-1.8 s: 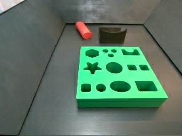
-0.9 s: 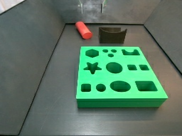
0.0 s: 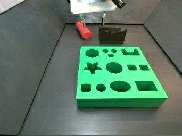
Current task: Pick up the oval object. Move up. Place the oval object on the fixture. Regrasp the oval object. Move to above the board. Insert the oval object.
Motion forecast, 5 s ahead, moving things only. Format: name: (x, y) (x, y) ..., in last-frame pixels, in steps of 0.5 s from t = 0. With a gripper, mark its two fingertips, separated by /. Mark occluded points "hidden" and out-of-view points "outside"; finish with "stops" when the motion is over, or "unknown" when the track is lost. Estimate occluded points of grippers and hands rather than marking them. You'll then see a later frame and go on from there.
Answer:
red oval peg: (84, 30) (84, 30) (84, 30) (84, 30) (84, 30) (83, 30) (84, 26) (84, 20) (84, 13) (84, 6) (86, 1)
gripper: (102, 26)/(86, 29) (100, 29)/(85, 32) (97, 32)/(82, 34) (94, 35)/(80, 38) (90, 36)/(83, 37) (90, 36)/(83, 37) (90, 33)/(83, 33) (90, 26)/(83, 27) (91, 20)/(83, 21) (90, 12)/(83, 13) (90, 3)/(82, 4)

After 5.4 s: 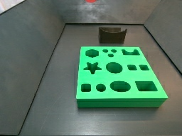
red oval peg: (89, 0) hidden hidden hidden (114, 6) (114, 7) (113, 13) (112, 25) (112, 30) stops
gripper: outside/(88, 0) outside outside (120, 4)/(111, 5) (122, 6)/(112, 7) (122, 6)/(113, 6) (121, 12)/(112, 12) (119, 27)/(111, 27) (119, 30)/(111, 29) (125, 29)/(106, 28) (129, 13)/(108, 13)

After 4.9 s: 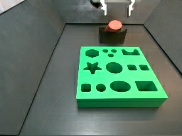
gripper: (128, 17)/(108, 17) (129, 5)/(107, 4) (119, 5)/(98, 4) (107, 10)/(86, 8) (97, 30)/(79, 25) (95, 32)/(82, 25) (93, 33)/(85, 23) (91, 34)/(89, 20) (91, 33)/(91, 19) (96, 33)/(96, 19) (102, 33)/(101, 19)

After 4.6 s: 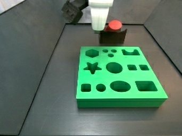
gripper: (97, 33)/(97, 19) (103, 33)/(102, 19) (106, 34)/(106, 19) (109, 34)/(109, 20) (112, 34)/(111, 20) (113, 34)/(112, 20) (115, 34)/(114, 20) stops

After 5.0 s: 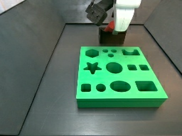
red oval peg: (112, 30) (110, 22) (107, 12) (105, 3) (102, 0) (95, 0) (87, 0) (87, 0) (88, 0) (91, 0) (91, 1)
gripper: (115, 34)/(114, 20) (113, 23)/(113, 16) (108, 11)/(109, 5) outside outside outside outside outside outside outside outside

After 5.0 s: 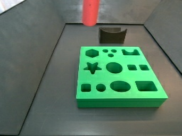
red oval peg: (91, 1) (91, 5) (92, 9) (95, 27) (101, 38) (107, 39) (111, 46) (114, 55) (116, 57) (119, 60) (121, 62)
gripper: outside outside outside (106, 7)/(90, 3) (111, 30)/(97, 24) (118, 31)/(104, 25) (118, 40)/(108, 32) (122, 50)/(113, 42) (125, 52)/(118, 42) (126, 54)/(120, 45) (130, 60)/(123, 50)

